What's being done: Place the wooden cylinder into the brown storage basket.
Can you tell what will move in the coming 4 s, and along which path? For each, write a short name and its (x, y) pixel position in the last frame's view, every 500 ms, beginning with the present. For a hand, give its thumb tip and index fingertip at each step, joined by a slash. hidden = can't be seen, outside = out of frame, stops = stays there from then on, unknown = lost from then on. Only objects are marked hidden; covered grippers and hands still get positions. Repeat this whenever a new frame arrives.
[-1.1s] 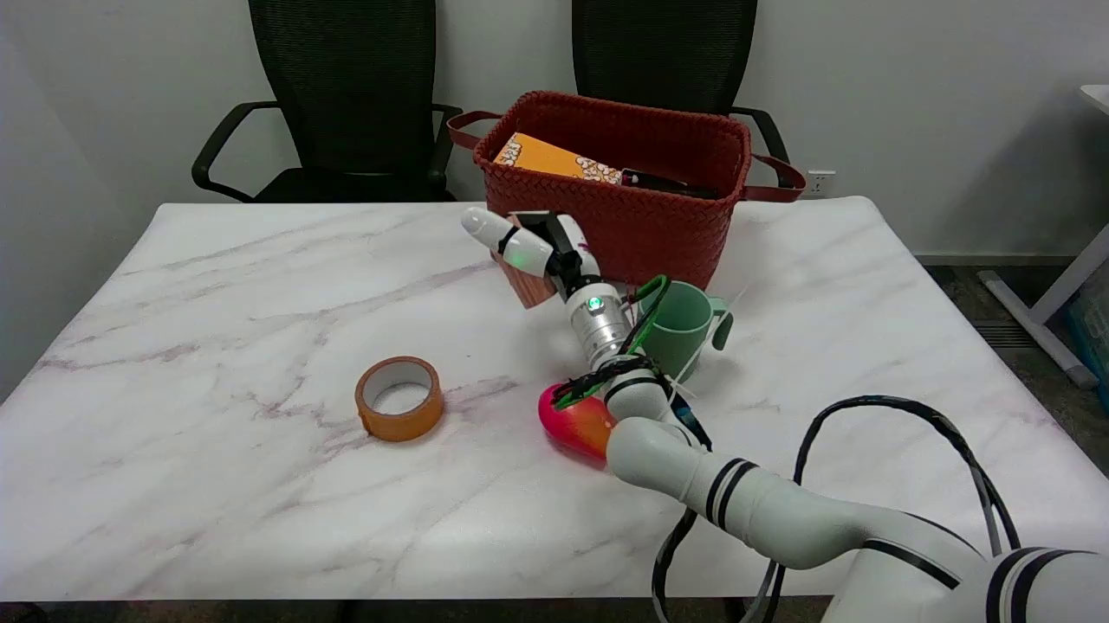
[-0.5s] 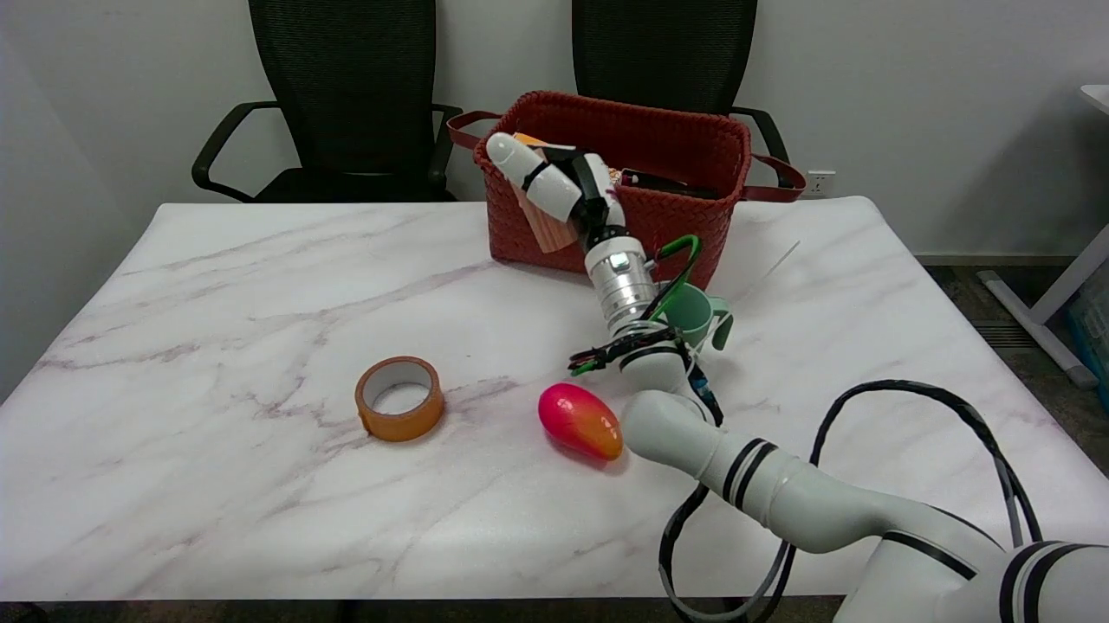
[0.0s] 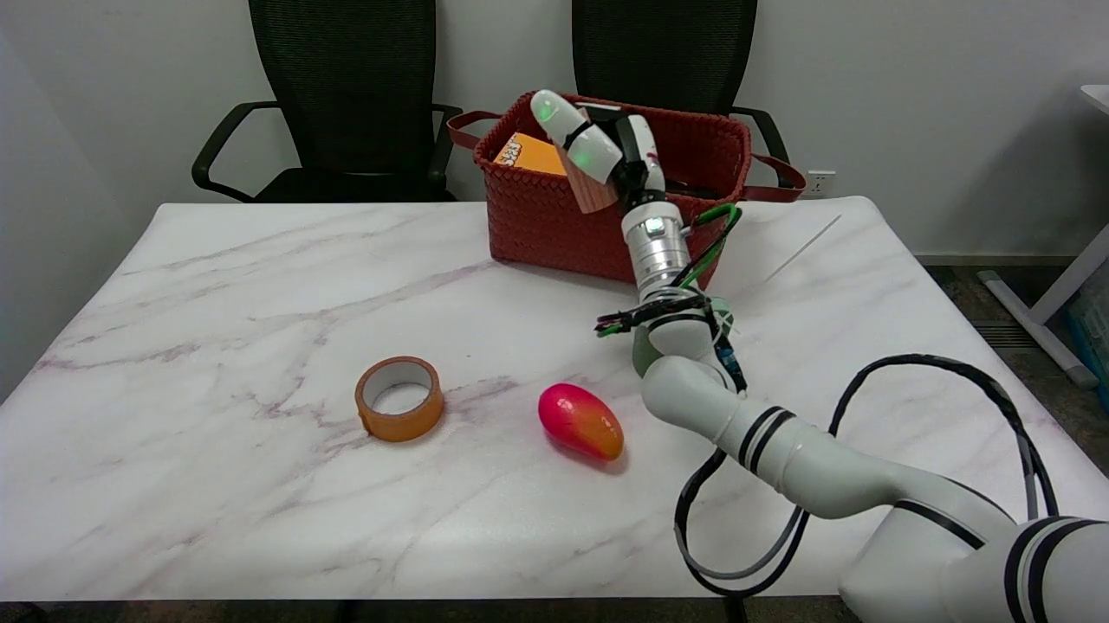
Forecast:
wooden cylinder: (589, 161) (625, 129) (660, 98) (667, 99) (667, 126) (668, 151) (664, 166) hidden hidden
white five-fingered robot hand: (541, 102)/(580, 111) (573, 74)/(618, 82) (605, 45)/(655, 53) (604, 58)/(658, 56) (603, 99)/(655, 87) (617, 120)/(660, 104) (636, 123)/(672, 89) (668, 108)/(711, 52) (709, 93)/(750, 35)

